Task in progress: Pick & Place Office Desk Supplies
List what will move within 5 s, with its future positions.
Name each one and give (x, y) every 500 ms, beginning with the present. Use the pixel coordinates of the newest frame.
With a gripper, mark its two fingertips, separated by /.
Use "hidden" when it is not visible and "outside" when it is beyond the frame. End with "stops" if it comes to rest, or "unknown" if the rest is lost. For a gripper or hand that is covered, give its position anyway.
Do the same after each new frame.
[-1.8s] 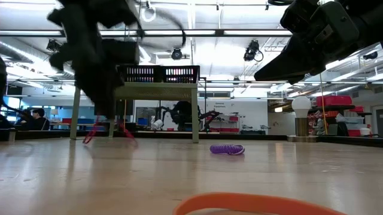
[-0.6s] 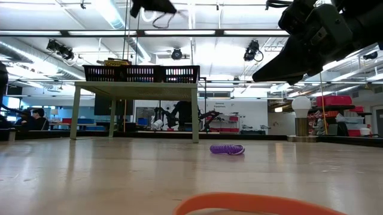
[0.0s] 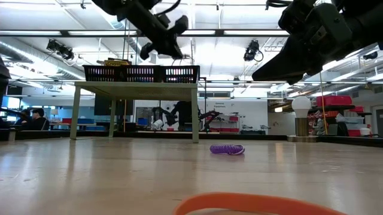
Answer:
robot's left gripper: (181, 56)/(182, 56) (181, 62)/(184, 59) (185, 43)/(188, 41) (185, 28)/(185, 28) (171, 48)/(171, 47) (180, 52)/(180, 52) stops
robot's right gripper: (253, 77)/(253, 78) (253, 77)/(252, 78) (252, 75)/(252, 76) (252, 75)/(251, 76) (277, 106)/(277, 106) outside outside outside outside outside outside

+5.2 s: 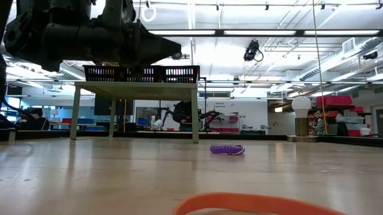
yellow Crayola crayon box: hidden hidden (220, 59) (207, 76) (191, 98) (179, 120) (182, 140) (182, 140) (180, 138) (169, 127) (160, 118)
robot's left gripper: (180, 48)/(180, 47) (160, 54)/(160, 54) (157, 61)/(157, 61) (138, 83)/(138, 83) (136, 86)/(136, 86) stops
robot's right gripper: outside outside (274, 27)/(274, 27) (196, 55)/(196, 55) (194, 80)/(194, 80) (188, 94)/(188, 95) (186, 94)/(186, 95) (190, 120)/(187, 116) (190, 144)/(185, 128) (183, 132)/(182, 131) (166, 91)/(166, 91)

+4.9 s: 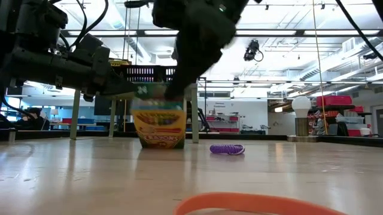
robot's left gripper: (136, 88)/(136, 88) (136, 89)/(136, 88) (136, 89)/(136, 88) (136, 89)/(136, 88) (136, 89)/(136, 88) (136, 90)/(136, 89) (147, 80)/(147, 80) (161, 55)/(161, 54) (170, 49)/(170, 49) (174, 51)/(177, 44) (170, 75)/(169, 66)
robot's right gripper: (169, 99)/(169, 99) (167, 86)/(167, 87) (169, 89)/(170, 92) (168, 86)/(172, 94) (166, 83)/(170, 94) (178, 37)/(181, 50) (222, 59)/(222, 60) (254, 65)/(254, 65) (261, 67)/(261, 67) stops

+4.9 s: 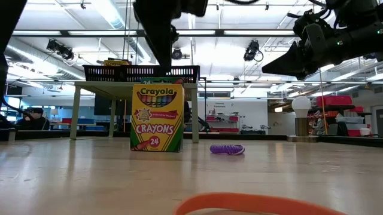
yellow Crayola crayon box: (157, 116) (157, 116) (156, 108) (136, 54) (112, 30) (111, 38) (110, 48) (110, 56) (111, 63) (111, 66) (110, 67)
robot's left gripper: (169, 72)/(168, 62) (164, 97)/(159, 93) (163, 98)/(161, 96) (152, 35)/(149, 31) (111, 18)/(109, 14) (113, 29)/(112, 27) (108, 40)/(106, 40) (116, 48)/(114, 48) (110, 61)/(108, 60) (117, 60)/(114, 61) (120, 51)/(117, 53)

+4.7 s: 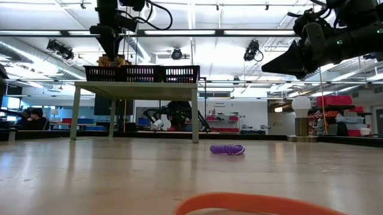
robot's left gripper: (116, 59)/(113, 60) (120, 44)/(119, 45) (125, 27)/(125, 27) (114, 33)/(114, 33) (93, 58)/(93, 58) (99, 60)/(99, 60) (101, 56)/(101, 56) (105, 57)/(105, 57) (107, 57)/(107, 57) (112, 60)/(112, 60) (114, 62)/(114, 62)

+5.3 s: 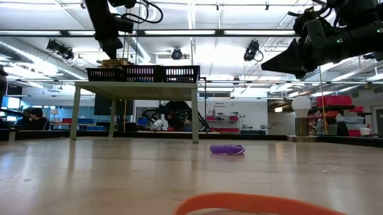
robot's left gripper: (115, 60)/(115, 61) (118, 53)/(119, 55) (114, 54)/(114, 54) (124, 48)/(124, 48) (150, 58)/(150, 58) (173, 77)/(173, 77) (137, 69)/(137, 67) outside outside outside outside

